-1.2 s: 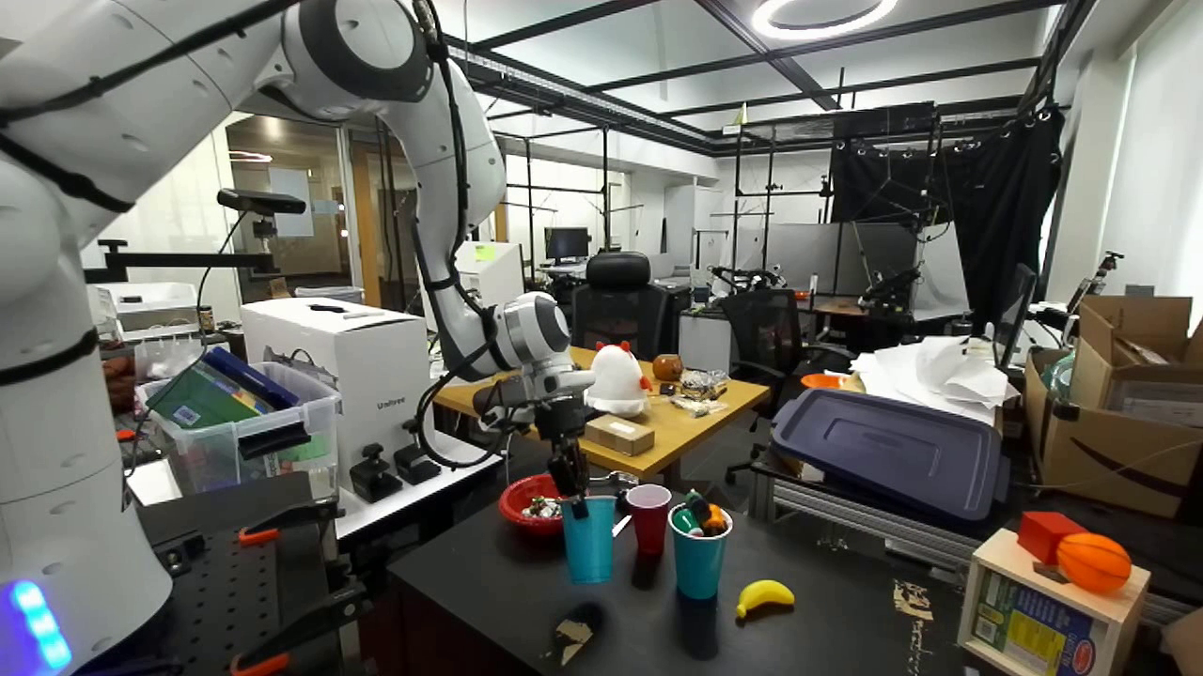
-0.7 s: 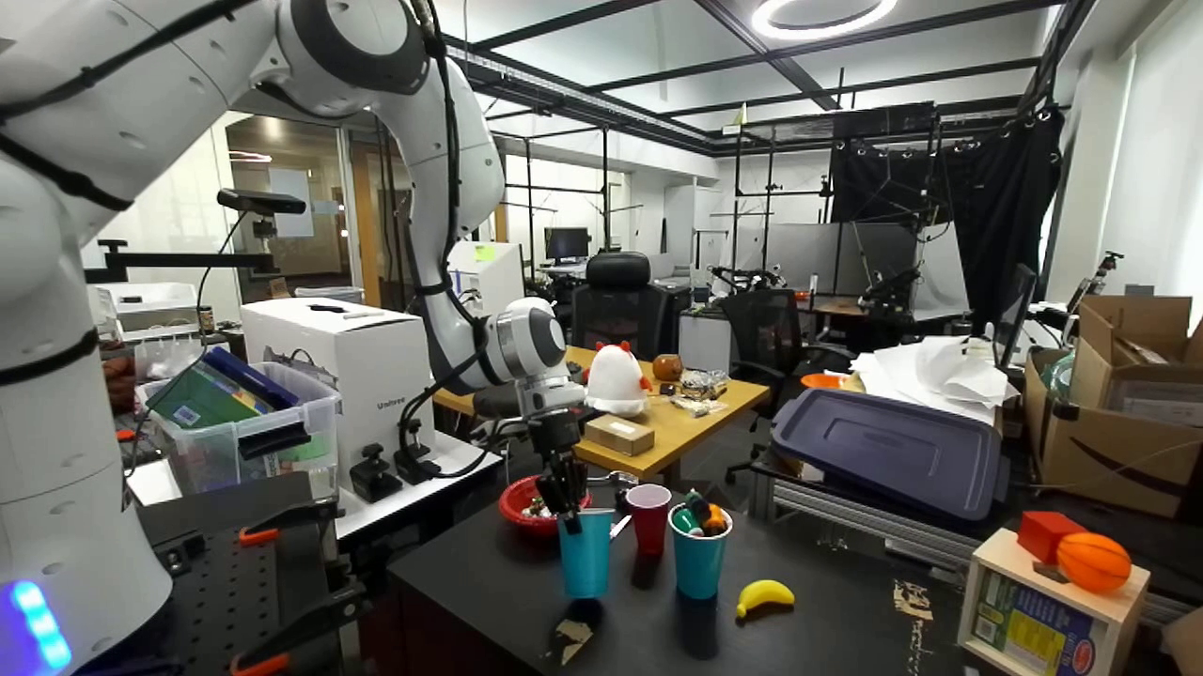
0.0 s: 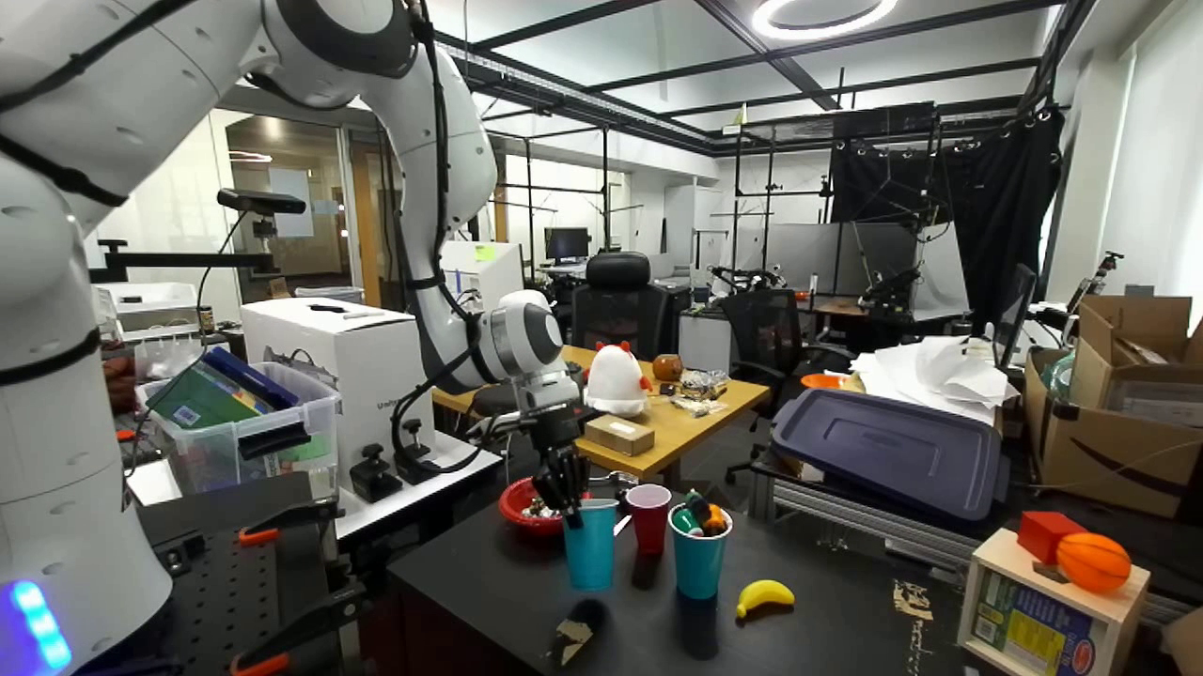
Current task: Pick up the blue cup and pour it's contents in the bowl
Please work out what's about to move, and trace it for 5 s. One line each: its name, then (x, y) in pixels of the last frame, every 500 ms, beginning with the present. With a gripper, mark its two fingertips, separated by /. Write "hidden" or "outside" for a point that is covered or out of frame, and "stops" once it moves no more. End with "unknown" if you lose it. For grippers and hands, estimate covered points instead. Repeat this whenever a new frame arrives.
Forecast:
blue plastic cup: (590, 543) (592, 535) (598, 533) (601, 533) (593, 531) (580, 527) (563, 527) (555, 533) (558, 537) (566, 537) (571, 538)
gripper: (578, 526)/(579, 525) (583, 518)/(584, 517) (589, 518)/(590, 517) (593, 520)/(595, 518) (588, 518)/(589, 517) (573, 513)/(574, 511) (551, 514)/(553, 513) (540, 520)/(542, 518) (541, 525)/(543, 523) (552, 526)/(554, 524) (553, 533)/(555, 531)

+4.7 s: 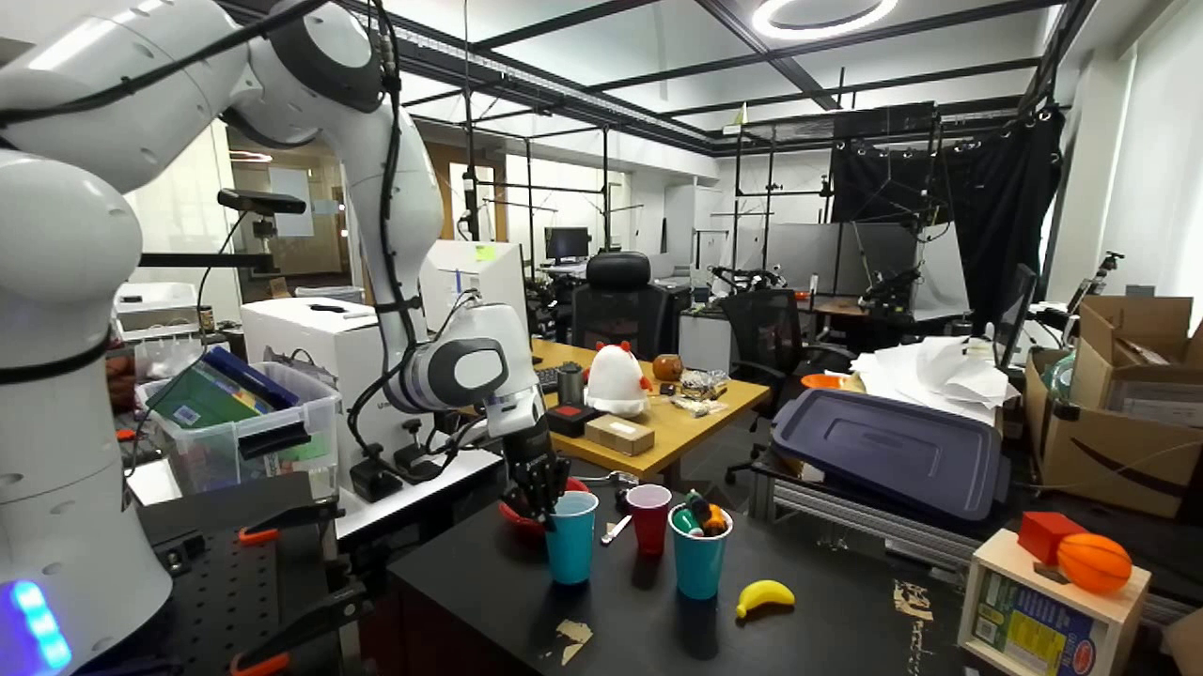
gripper: (554, 528)/(555, 526) (553, 535)/(556, 532) (548, 539)/(572, 518) (542, 528)/(576, 500) (526, 506)/(561, 484) (520, 476)/(558, 470) (535, 407)/(571, 427) (587, 341)/(613, 375) (648, 293)/(649, 336) (696, 306)/(676, 342) (714, 353)/(681, 369)

